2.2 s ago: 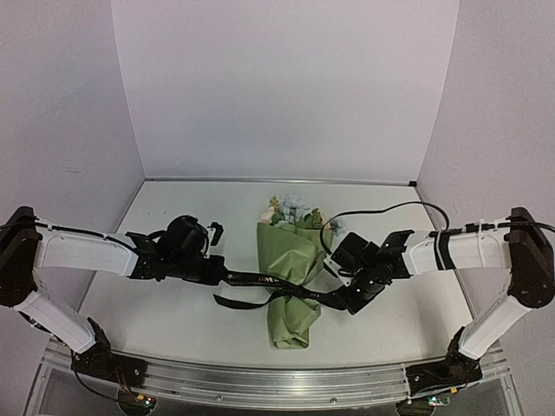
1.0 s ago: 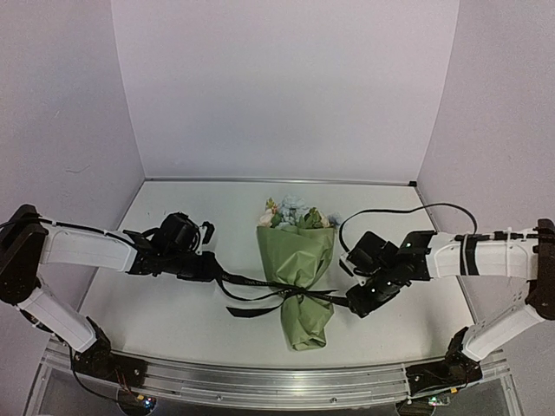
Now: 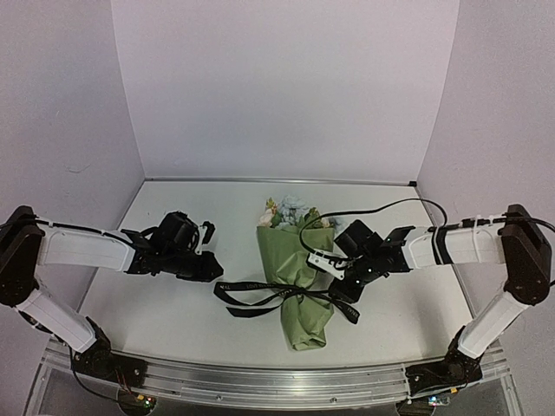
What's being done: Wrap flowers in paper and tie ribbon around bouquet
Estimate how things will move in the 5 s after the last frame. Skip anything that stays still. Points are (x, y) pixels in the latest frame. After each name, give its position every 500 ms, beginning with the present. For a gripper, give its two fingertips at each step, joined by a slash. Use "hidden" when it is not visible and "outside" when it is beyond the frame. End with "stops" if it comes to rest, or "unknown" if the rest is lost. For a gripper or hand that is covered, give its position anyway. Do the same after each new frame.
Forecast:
black printed ribbon: (282, 297) (282, 298) (284, 300) (292, 302) (292, 303) (281, 305) (278, 304) (276, 303) (277, 302) (282, 301) (286, 302)
robot's left gripper: (218, 272)/(222, 272) (213, 276)/(221, 275) (215, 278)/(226, 277) (227, 289)/(242, 289) (261, 270)/(282, 270) (261, 280)/(282, 283) (266, 275)/(284, 278) (271, 278)/(275, 278) (270, 278)/(270, 279) (267, 279)/(267, 279) (263, 275)/(270, 277)
robot's right gripper: (331, 295)/(337, 282) (331, 292)/(331, 291) (345, 283)/(346, 283) (367, 277)/(367, 277) (352, 305)/(352, 305) (332, 307)/(332, 307) (328, 303)/(328, 303) (334, 302)/(334, 301) (348, 290)/(348, 290) (371, 294)/(371, 294) (379, 297)/(381, 296)

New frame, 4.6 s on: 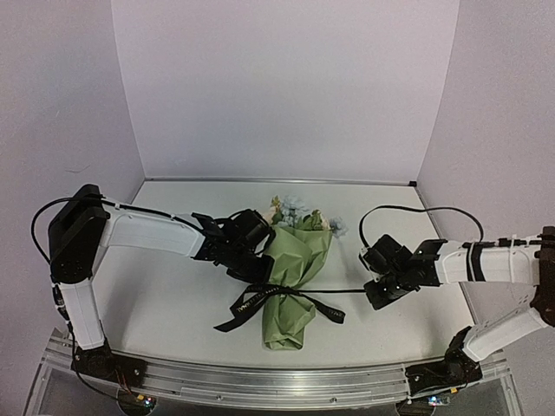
robot's left gripper: (267, 279)/(267, 279) (259, 269)/(275, 272) (222, 274)/(239, 279) (216, 295)/(235, 300) (219, 303)/(240, 306) (229, 304)/(247, 308) (233, 294)/(233, 294) (223, 289)/(237, 291) (232, 306)/(248, 298) (251, 311)/(258, 305) (240, 297)/(240, 297)
robot's right gripper: (376, 294)/(376, 294) (370, 295)/(380, 290) (355, 312)/(370, 302) (342, 317)/(356, 312) (336, 318)/(349, 315) (342, 316)/(342, 316) (345, 297)/(345, 297) (358, 297)/(358, 297) (355, 310)/(355, 310) (350, 317)/(350, 317) (351, 322)/(351, 322)

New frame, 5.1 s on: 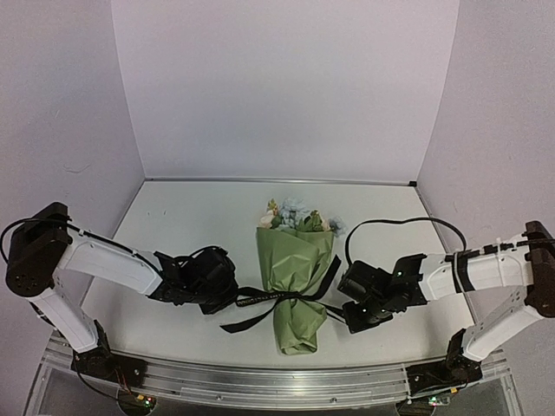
flower bouquet in green paper: (296, 268) (290, 271) (289, 271) (290, 274) (291, 276) (290, 276) stops
black printed ribbon: (284, 300) (273, 301) (272, 302) (275, 304) (277, 306) (276, 307) (273, 308) stops
robot's left gripper: (235, 295)/(235, 295) (206, 283)/(207, 283) (202, 287)/(202, 287) (205, 290)/(205, 290) (207, 292)/(207, 292) (210, 292)/(210, 292) (200, 295)/(203, 295) (193, 272)/(215, 271) (185, 224)/(218, 219) (173, 209)/(208, 203) (172, 209)/(207, 203)
robot's right gripper: (353, 321)/(353, 321) (349, 309)/(349, 309) (350, 309)/(350, 309) (353, 310)/(353, 310) (354, 315)/(354, 315) (360, 313)/(360, 313) (366, 323)/(376, 319) (365, 313)/(389, 304) (378, 293)/(414, 279) (395, 288)/(430, 275) (396, 288)/(432, 274)

